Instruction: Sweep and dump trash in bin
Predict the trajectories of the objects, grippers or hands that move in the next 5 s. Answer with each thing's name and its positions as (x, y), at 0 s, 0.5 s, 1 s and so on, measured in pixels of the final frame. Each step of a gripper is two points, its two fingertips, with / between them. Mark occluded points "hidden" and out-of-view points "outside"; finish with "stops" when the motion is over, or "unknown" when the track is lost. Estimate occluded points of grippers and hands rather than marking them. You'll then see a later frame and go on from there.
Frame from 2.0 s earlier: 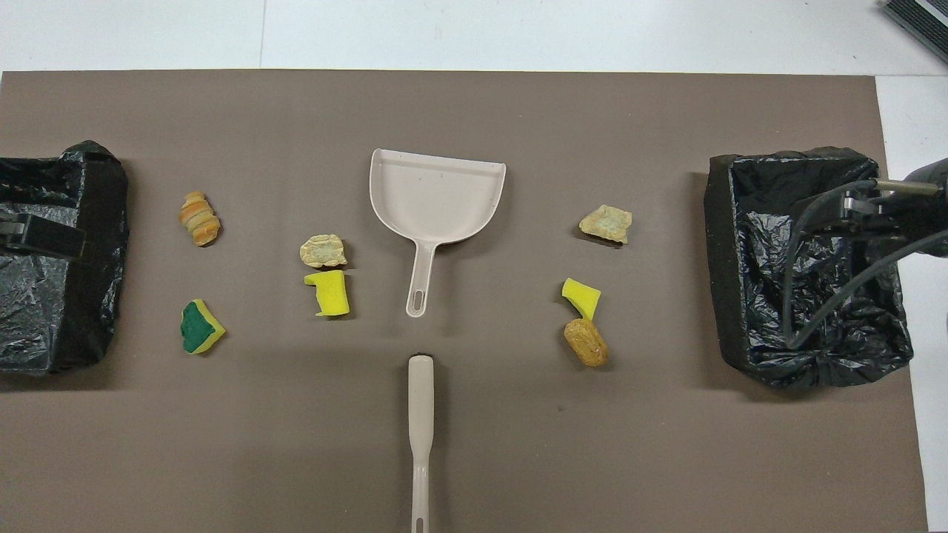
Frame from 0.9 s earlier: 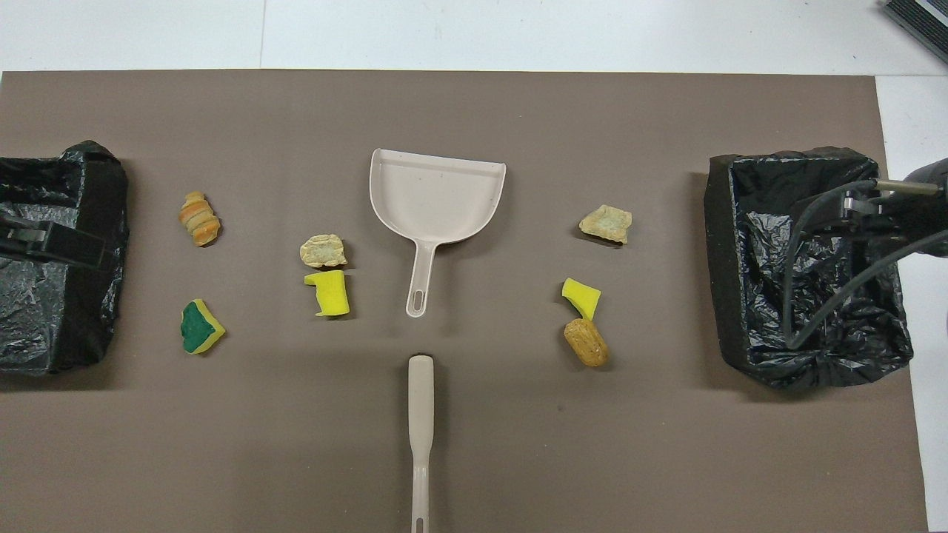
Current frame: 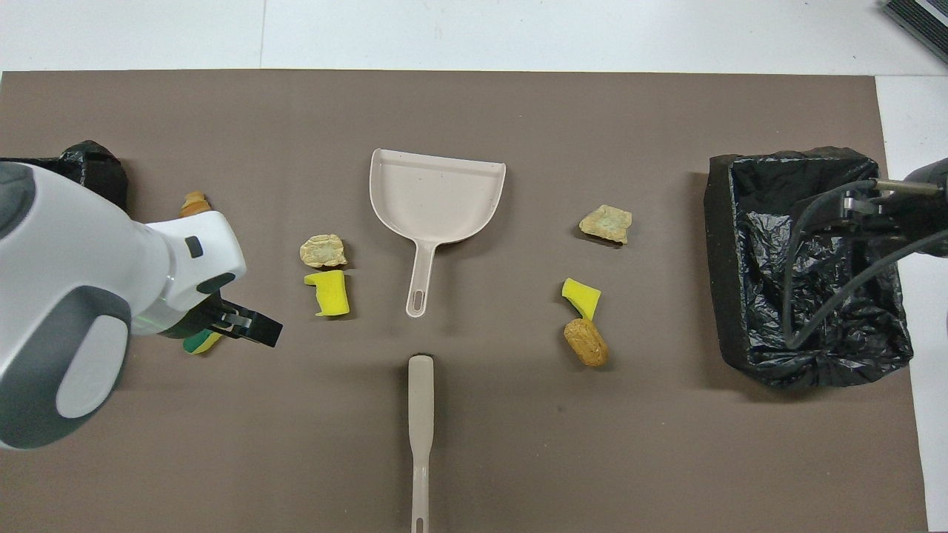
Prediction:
beige hand brush: (421, 443) (421, 443) (421, 443) (421, 443) (420, 443) (415, 441) (366, 415) (268, 350) (175, 286) (163, 248) (215, 266)
striped croissant piece: (200, 219) (200, 219) (200, 219) (200, 219) (200, 219) (200, 219) (200, 219) (200, 219) (200, 219) (216, 226) (266, 249)
robot's left gripper: (267, 334)/(204, 315) (340, 379)/(280, 362) (413, 441)/(356, 429) (450, 488)/(393, 478) (445, 486)/(400, 479) (421, 475)/(406, 474) (375, 452)/(357, 450) (277, 390)/(259, 389) (158, 324)/(139, 323) (133, 268)/(116, 264) (182, 286)/(167, 281)
robot's right gripper: (881, 245)/(796, 232) (881, 245)/(796, 232) (881, 245)/(796, 232) (881, 245)/(796, 232) (881, 245)/(796, 232) (881, 245)/(796, 232) (881, 245)/(796, 232) (881, 245)/(796, 232) (875, 246)/(789, 234) (825, 236)/(744, 224) (647, 231)/(578, 222)

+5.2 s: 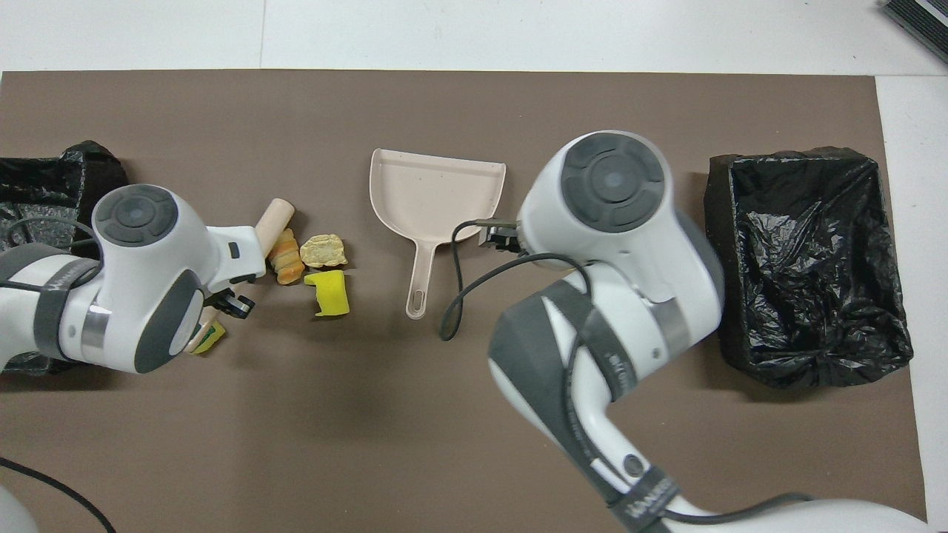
beige dustpan: (436, 212) (436, 212) (436, 212) (436, 212) (427, 212) (425, 201) (444, 200) (457, 221) (475, 250) (482, 261) (481, 262)
beige hand brush: (237, 274) (231, 270) (155, 280) (146, 319) (203, 319) (246, 306) (230, 300) (230, 306) (251, 312) (280, 316) (315, 320)
striped croissant piece: (286, 258) (305, 272) (305, 272) (305, 272) (305, 272) (305, 272) (305, 272) (305, 272) (308, 270) (324, 267) (349, 266)
pale bread piece: (323, 250) (338, 253) (338, 253) (338, 253) (338, 253) (338, 253) (338, 253) (338, 253) (340, 250) (346, 242) (357, 231)
yellow sponge piece: (329, 292) (346, 302) (347, 302) (347, 302) (347, 302) (347, 302) (347, 302) (347, 302) (347, 302) (361, 302) (384, 301)
green and yellow sponge piece: (201, 327) (201, 327) (201, 327) (201, 327) (241, 320) (279, 315) (273, 310) (269, 308) (283, 310) (313, 311) (349, 310)
robot's left gripper: (224, 304)/(210, 297) (222, 304)/(207, 297) (145, 314)/(127, 312) (156, 352)/(138, 358) (214, 351)/(198, 356) (267, 341)/(251, 343) (219, 326)/(202, 327) (232, 344)/(216, 344) (255, 345)/(239, 344) (282, 349)/(267, 349) (321, 353)/(306, 353)
robot's right gripper: (570, 250)/(506, 243) (493, 268)/(434, 264) (468, 266)/(412, 264) (448, 279)/(399, 281) (435, 284)/(415, 285) (435, 277)/(415, 277) (502, 268)/(482, 276) (537, 261)/(525, 279) (555, 258)/(551, 278) (572, 244)/(573, 264) (565, 243)/(566, 263)

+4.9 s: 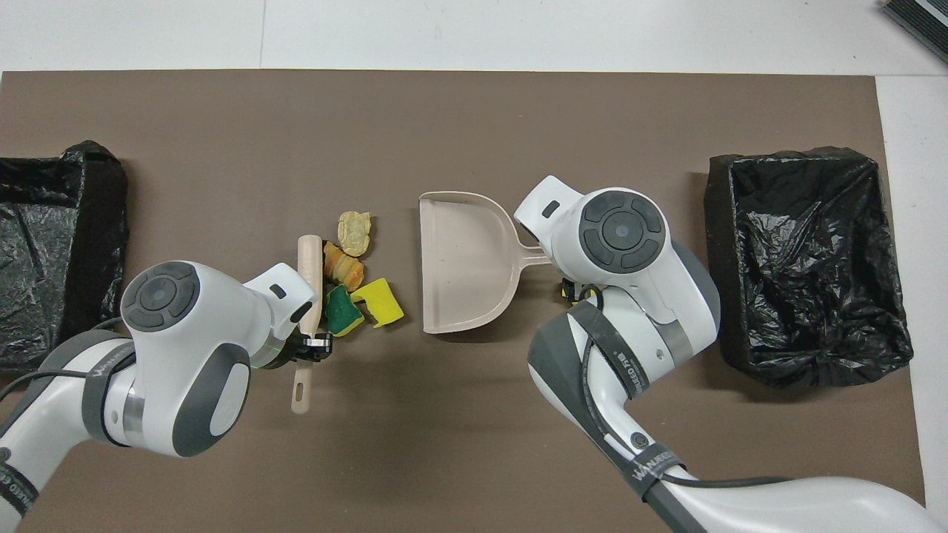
beige hand brush: (307, 320) (356, 318) (400, 310) (422, 293) (356, 287) (348, 301) (401, 318) (425, 306) (407, 280) (373, 286) (377, 312)
striped croissant piece: (342, 266) (383, 263) (415, 259) hidden (418, 255) (416, 255) (438, 257) (459, 260) (456, 261) (451, 260) (449, 258)
pale bread piece: (354, 232) (370, 225) (378, 227) (378, 230) (378, 230) (386, 230) (421, 227) (441, 223) (426, 224) (411, 222) (413, 218)
yellow sponge piece: (379, 302) (407, 295) (427, 288) (465, 283) (464, 284) (462, 286) (471, 287) (481, 287) (478, 288) stops
green and yellow sponge piece: (342, 311) (383, 307) (419, 301) hidden (403, 311) (403, 312) (428, 311) (444, 307) (434, 303) hidden (419, 294)
robot's left gripper: (314, 352)/(299, 353) (365, 350)/(350, 351) (412, 343)/(397, 345) (440, 328)/(424, 330) (335, 301)/(319, 305) (352, 333)/(337, 335) (418, 348)/(403, 350) (440, 349)/(425, 351) (425, 306)/(409, 309) (379, 316)/(363, 319) (377, 339)/(362, 341)
robot's right gripper: (565, 243)/(566, 263) (565, 243)/(566, 263) (566, 242)/(567, 262) (564, 241)/(565, 261) (564, 242)/(565, 262) (561, 251)/(561, 270) (560, 252)/(560, 271) (558, 252)/(558, 272) (556, 253)/(556, 272) (553, 253)/(553, 272) (545, 254)/(545, 273)

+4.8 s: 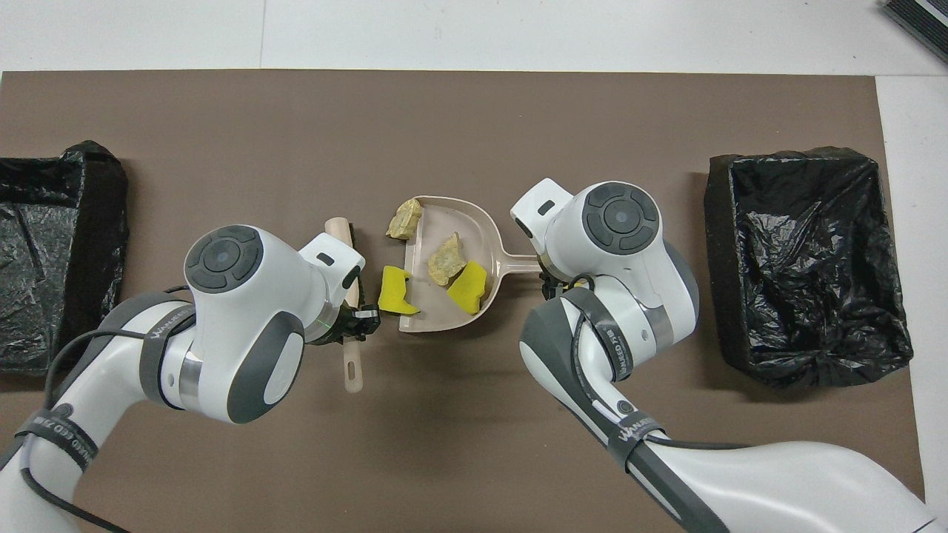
beige dustpan: (465, 265) (465, 265) (467, 264) (469, 261) (529, 255) (639, 252) (796, 257) (854, 260) (871, 254) (868, 249) (887, 236)
beige hand brush: (347, 301) (412, 325) (394, 316) (341, 285) (290, 253) (257, 233) stops
striped croissant piece: (446, 259) (453, 256) (455, 255) (459, 252) (518, 245) (625, 241) (781, 245) (836, 247) (838, 246) (818, 247) (806, 252)
pale bread piece: (404, 219) (423, 218) (427, 218) (431, 216) (483, 209) (584, 204) (739, 207) (798, 214) (809, 214) (788, 215) (767, 224)
yellow sponge piece: (468, 287) (475, 284) (477, 283) (481, 280) (543, 274) (653, 270) (809, 275) (865, 277) (868, 274) (853, 271) (842, 279)
green and yellow sponge piece: (396, 290) (447, 297) (444, 299) (446, 295) (508, 293) (617, 293) (771, 300) (826, 299) (829, 297) (818, 299) (811, 302)
robot's left gripper: (359, 332)/(344, 335) (420, 354)/(405, 355) (403, 347)/(387, 348) (349, 318)/(334, 319) (287, 285)/(270, 286) (263, 270)/(246, 271) (255, 271)/(238, 271) stops
robot's right gripper: (546, 255)/(546, 274) (545, 254)/(545, 273) (547, 254)/(547, 273) (551, 250)/(551, 269) (587, 235)/(589, 254) (725, 223)/(729, 244) (910, 229)/(914, 252) outside outside outside outside

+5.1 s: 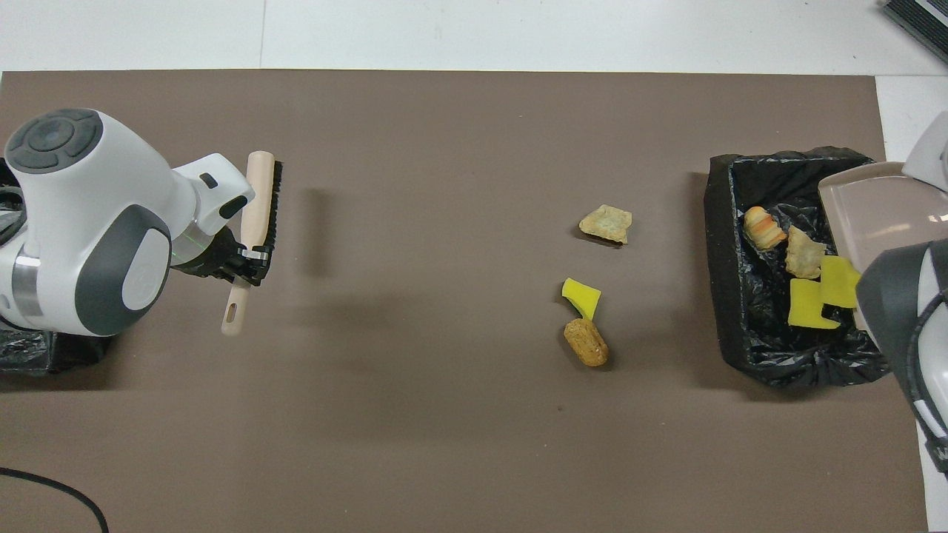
beige dustpan: (895, 231) (906, 218) (874, 204) (801, 193) (634, 193) (518, 209) (497, 209) (486, 195) (463, 178) (421, 191) (414, 179)
beige hand brush: (252, 238) (252, 238) (251, 240) (248, 244) (247, 244) (247, 244) (247, 244) (254, 250) (275, 260) (242, 251) (226, 249)
robot's left gripper: (254, 277)/(237, 276) (255, 277)/(237, 276) (251, 280)/(234, 279) (249, 282)/(232, 281) (249, 282)/(232, 282) (249, 282)/(232, 282) (248, 282)/(231, 282) (253, 285)/(236, 285) (277, 297)/(260, 296) (244, 287)/(227, 287) (225, 286)/(209, 286)
robot's right gripper: outside outside outside outside (758, 213)/(746, 238) (580, 268)/(564, 284) (566, 273)/(548, 287) (548, 267)/(527, 277) (500, 245)/(478, 250) (442, 264)/(422, 267) (432, 238)/(412, 238)

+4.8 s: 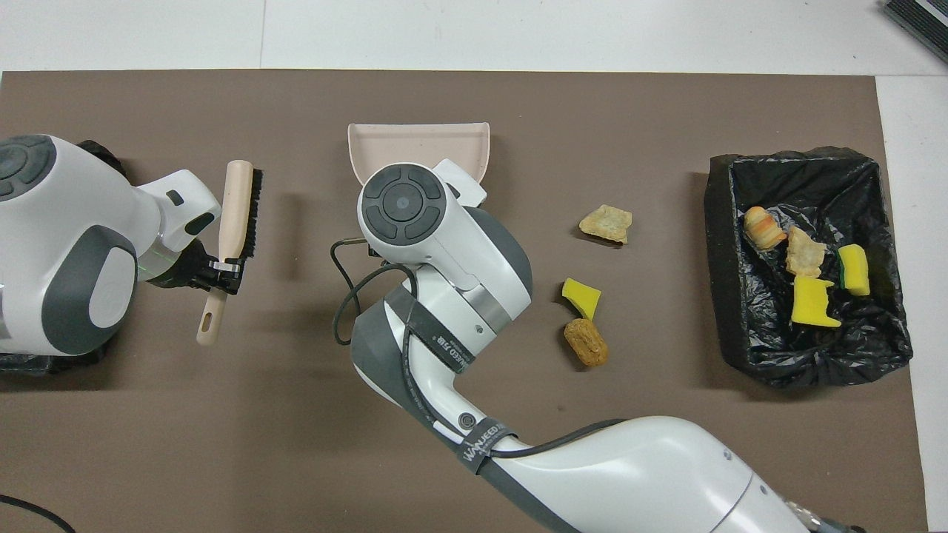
beige dustpan: (419, 181) (407, 178) (395, 190) (388, 197) stops
beige hand brush: (230, 249) (222, 250) (225, 250) (239, 267) (271, 321) (310, 389) (351, 436) (383, 439) (407, 443) stops
robot's left gripper: (230, 285)/(214, 285) (225, 286)/(208, 286) (228, 284)/(211, 283) (235, 294)/(218, 295) (280, 346)/(263, 346) (312, 422)/(296, 422) (360, 464)/(344, 465) (396, 475)/(380, 477) (426, 461)/(390, 465) (412, 351)/(356, 361) (399, 275)/(349, 281)
robot's right gripper: (434, 248)/(414, 249) (421, 246)/(401, 247) (400, 264)/(380, 266) (403, 263)/(383, 264) (404, 265)/(385, 267) (405, 265)/(383, 267) (418, 250)/(378, 253) (518, 183)/(464, 176) (659, 176)/(586, 160) (734, 212)/(655, 198) (805, 197)/(722, 186)

